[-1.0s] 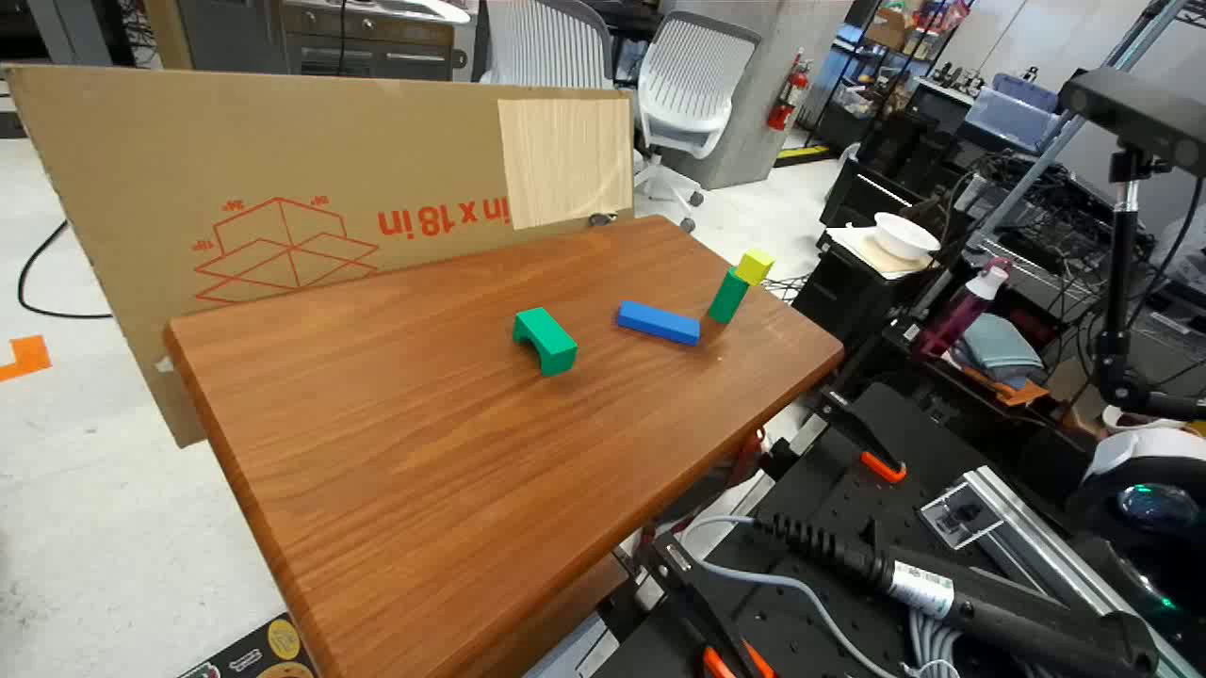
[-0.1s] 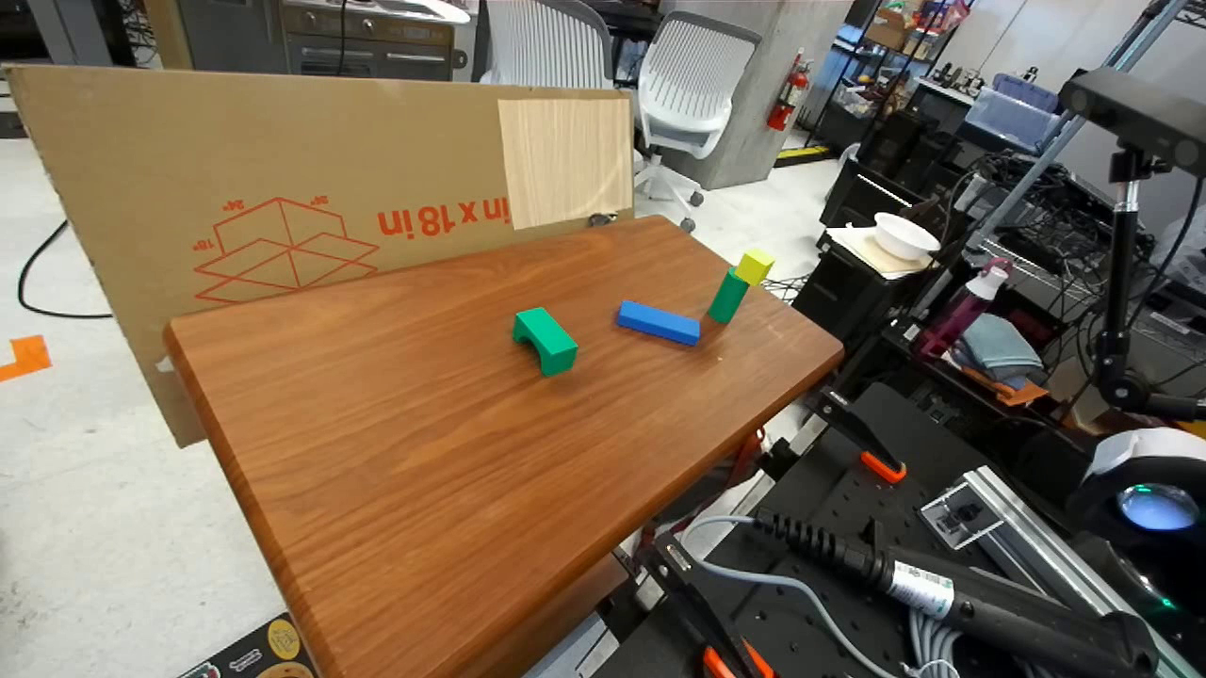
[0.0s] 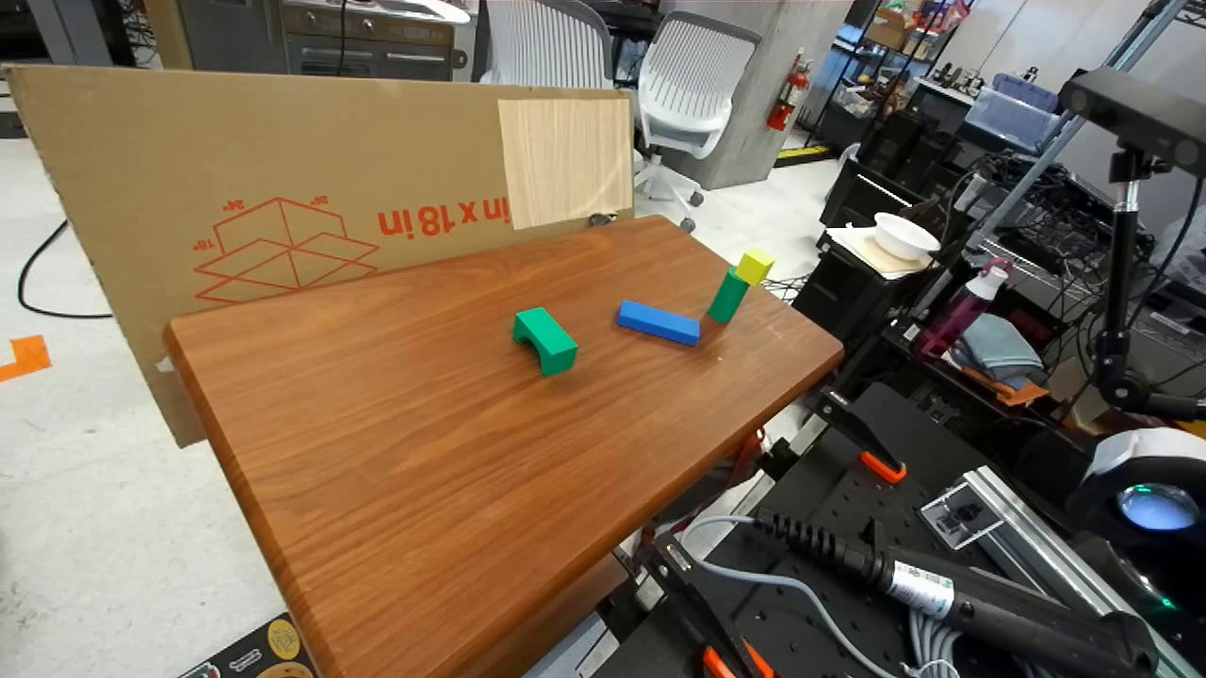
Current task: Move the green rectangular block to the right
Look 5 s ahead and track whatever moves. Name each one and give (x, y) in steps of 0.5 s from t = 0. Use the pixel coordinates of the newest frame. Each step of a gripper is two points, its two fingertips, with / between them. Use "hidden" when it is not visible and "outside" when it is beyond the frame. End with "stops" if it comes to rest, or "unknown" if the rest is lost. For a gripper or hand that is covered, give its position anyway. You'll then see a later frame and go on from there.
gripper: outside outside (1177, 43)/(1181, 3) (941, 213)/(900, 223) (807, 276)/(762, 304) (717, 270)/(668, 302) (649, 274)/(589, 312) (629, 290)/(560, 326) (601, 309)/(523, 344) (586, 324)/(506, 355) (583, 334)/(504, 362)

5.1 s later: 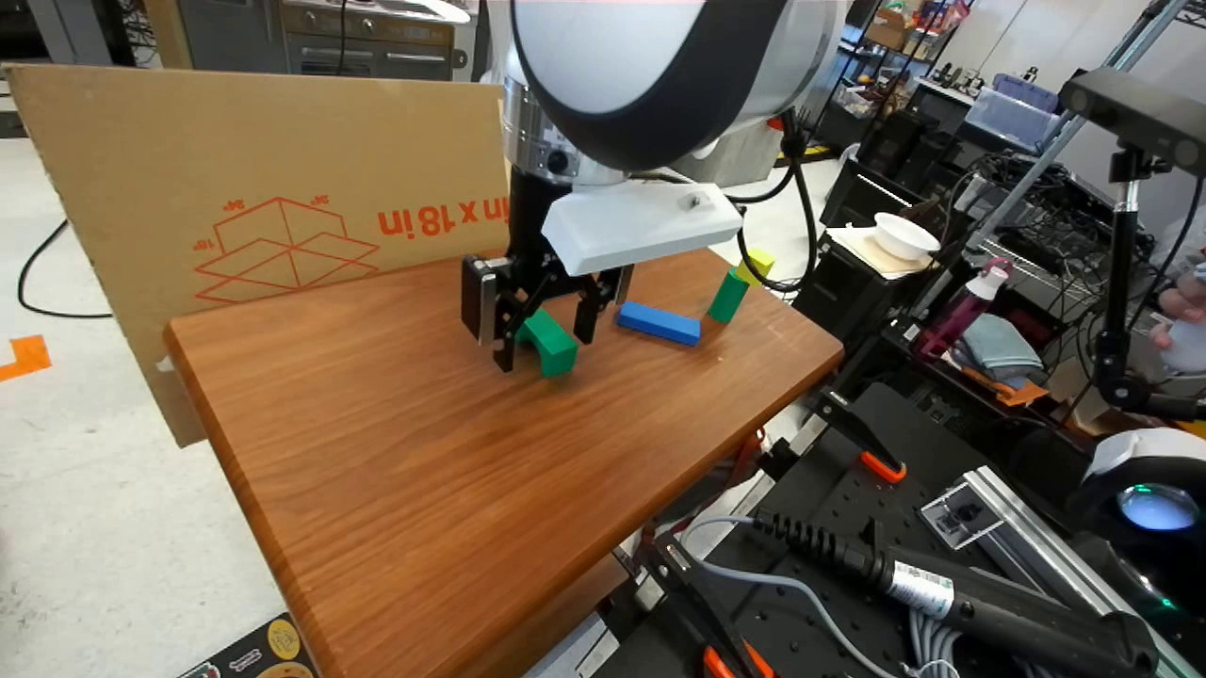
green arch block: (545, 341) (540, 338) (550, 314) (607, 279) (680, 286) (729, 306) (739, 308) (739, 322) (743, 358) (748, 366) (750, 371)
gripper: (581, 337)/(507, 363) (559, 351)/(530, 361) (560, 324)/(532, 335) (629, 279)/(606, 288) (706, 295)/(693, 306) (749, 308)/(746, 323) (753, 308)/(754, 324) (751, 317)/(753, 335) (755, 360)/(757, 380) (759, 362)/(758, 383) (767, 366)/(763, 400)

